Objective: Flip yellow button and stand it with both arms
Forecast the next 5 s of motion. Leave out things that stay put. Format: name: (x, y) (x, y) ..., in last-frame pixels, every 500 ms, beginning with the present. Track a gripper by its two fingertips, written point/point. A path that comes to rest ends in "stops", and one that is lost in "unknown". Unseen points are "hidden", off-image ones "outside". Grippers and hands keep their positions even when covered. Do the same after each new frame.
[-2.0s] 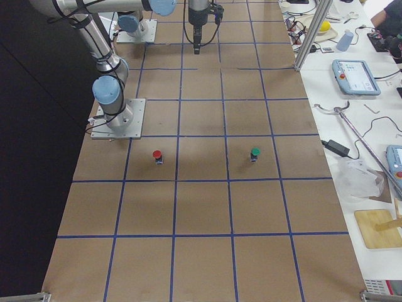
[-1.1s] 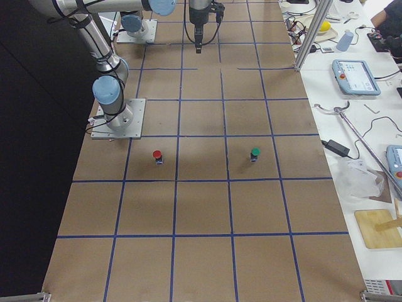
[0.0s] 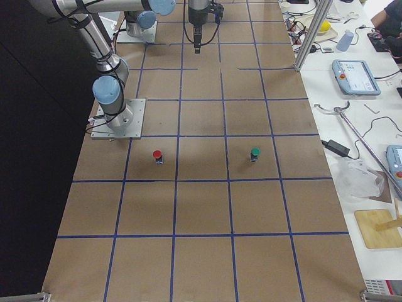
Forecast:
robot's left gripper: (213, 1)/(204, 5) (212, 5)/(203, 8) (210, 7)/(205, 9) (212, 5)/(209, 6) (214, 5)/(211, 6) (216, 8)/(214, 7) (214, 3)/outside outside outside stops
robot's right gripper: (198, 40)/(197, 53) (198, 41)/(197, 53) (198, 40)/(197, 53) (199, 41)/(197, 53) (198, 41)/(198, 53) (200, 34)/(198, 49) (206, 27)/(199, 44) (215, 12)/(203, 29) (221, 0)/(206, 15) outside/(199, 6) outside/(203, 2)

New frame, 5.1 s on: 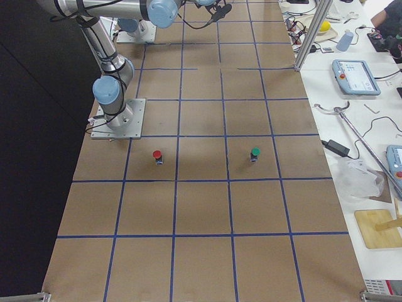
yellow push button: hidden hidden hidden hidden hidden hidden hidden hidden (199, 65) (198, 88) (198, 117)
robot's left gripper: outside outside outside outside outside outside outside (210, 14)/(210, 2) (215, 19)/(214, 17) (219, 5)/(217, 10) outside
robot's right gripper: outside/(205, 2) outside outside outside outside outside outside/(216, 3) (219, 24)/(212, 30) (204, 57)/(201, 64) (201, 87)/(200, 93) (199, 118)/(201, 125)

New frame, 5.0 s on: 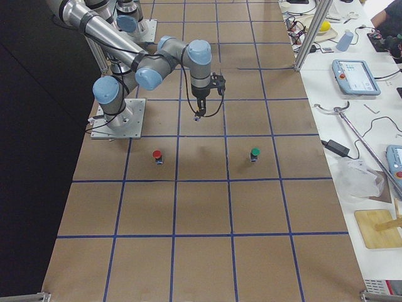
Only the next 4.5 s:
yellow push button: (198, 115) (199, 137) (201, 153) stops
robot's right gripper: (199, 117)/(201, 123) (199, 131)/(201, 138) (200, 149)/(203, 155) (204, 148)/(207, 155) (204, 148)/(207, 155) (199, 143)/(205, 158) (198, 118)/(202, 134) (203, 76)/(204, 91) (194, 45)/(194, 58) (193, 41)/(192, 54)

